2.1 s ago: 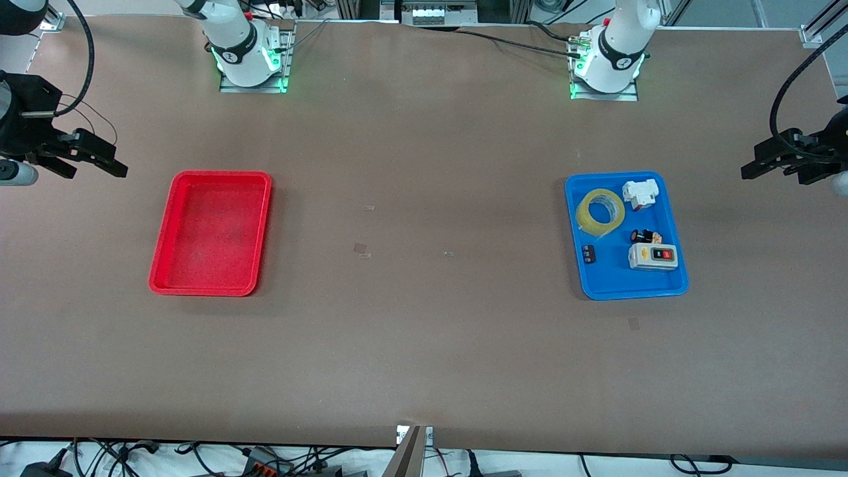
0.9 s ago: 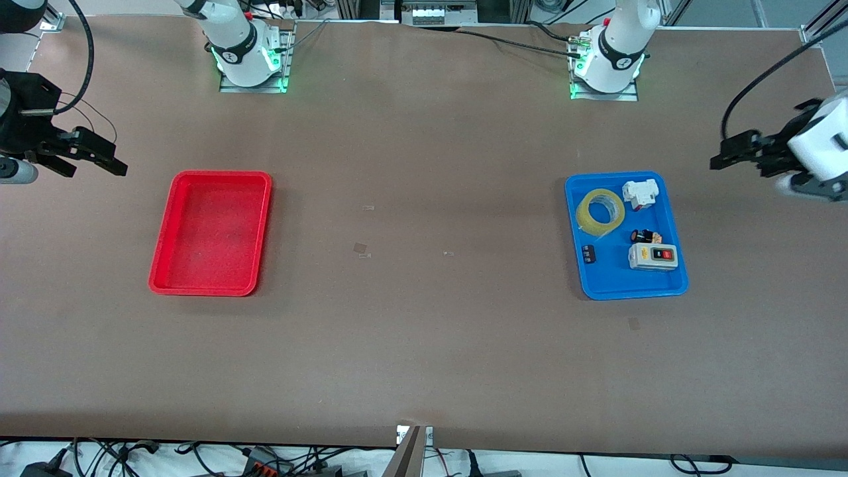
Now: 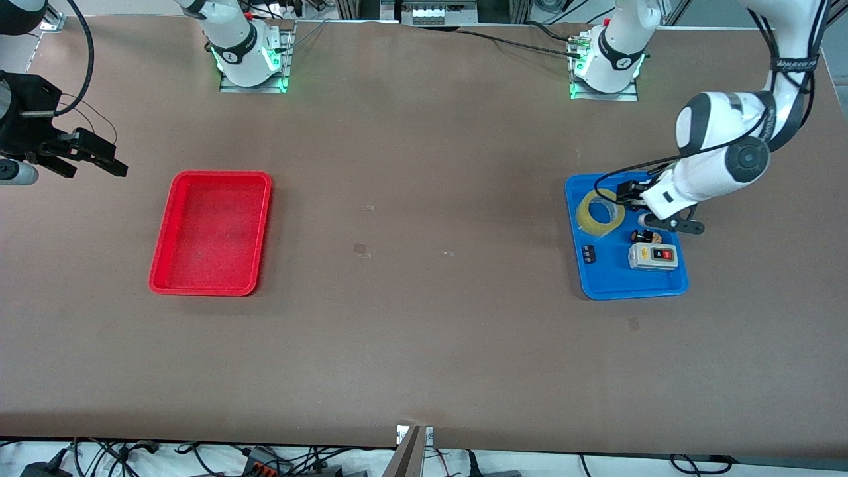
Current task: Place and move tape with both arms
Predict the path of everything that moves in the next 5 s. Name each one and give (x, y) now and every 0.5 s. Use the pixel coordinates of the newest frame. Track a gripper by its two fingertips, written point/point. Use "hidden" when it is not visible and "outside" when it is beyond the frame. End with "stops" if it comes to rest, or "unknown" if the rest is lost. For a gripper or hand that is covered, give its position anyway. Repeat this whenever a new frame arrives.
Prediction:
yellow tape roll: (600, 212) (600, 212) (601, 211) (603, 204) (554, 211) (459, 226) (413, 237) stops
robot's left gripper: (622, 197)/(657, 203) (603, 204)/(637, 208) (611, 206)/(624, 207) (622, 203)/(630, 204) (581, 206)/(589, 205) (461, 221)/(468, 218) (421, 232)/(437, 225) (478, 239)/(514, 223) (579, 215)/(620, 206) (702, 166)/(749, 171) (747, 153)/(805, 161)
robot's right gripper: (67, 169)/(117, 169) (67, 169)/(117, 169) (67, 169)/(117, 169) (67, 169)/(117, 170) (67, 169)/(117, 170) (67, 169)/(118, 170) (68, 169)/(118, 170) (72, 172)/(121, 172) (180, 199)/(225, 190) (302, 231)/(339, 214) (353, 241)/(390, 232)

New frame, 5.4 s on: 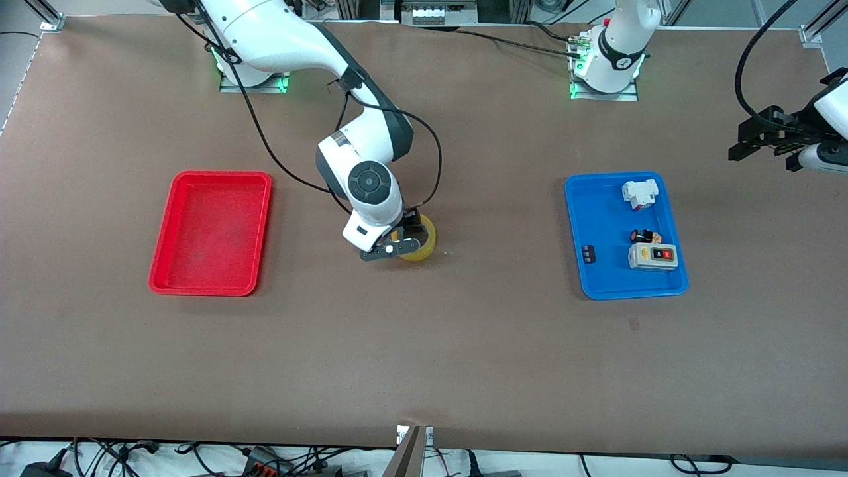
yellow tape roll: (413, 237) (413, 237) (410, 236) (320, 258) (254, 258) (231, 244) (213, 233) stops
robot's right gripper: (371, 233)/(407, 226) (375, 239)/(409, 233) (390, 239)/(398, 237) (329, 257)/(337, 257) (202, 240)/(210, 241) (183, 228)/(191, 229) (188, 229)/(195, 230) (171, 228)/(199, 231) (89, 221)/(137, 225) (59, 217)/(111, 221) (39, 224)/(93, 228)

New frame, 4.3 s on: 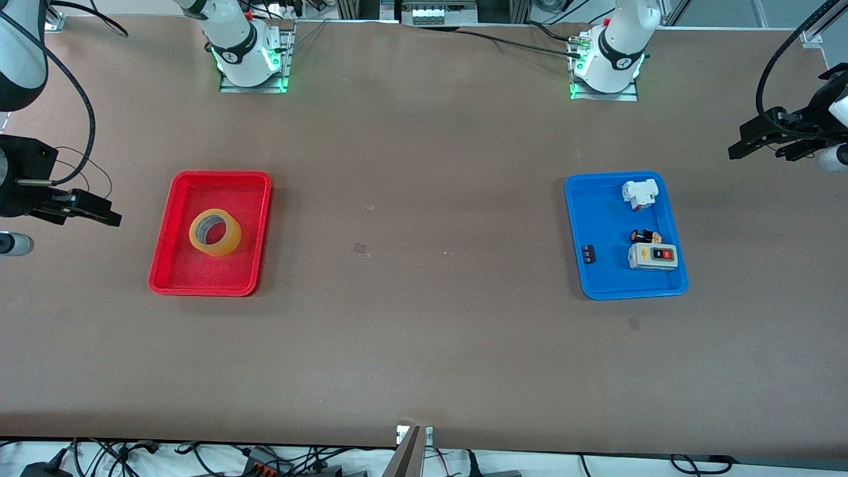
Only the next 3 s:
robot's right gripper: (58, 215)/(111, 219) (44, 223)/(98, 227) (46, 226)/(99, 228) (59, 178)/(110, 180) (61, 176)/(112, 177) (56, 175)/(107, 177) (54, 167)/(106, 169)

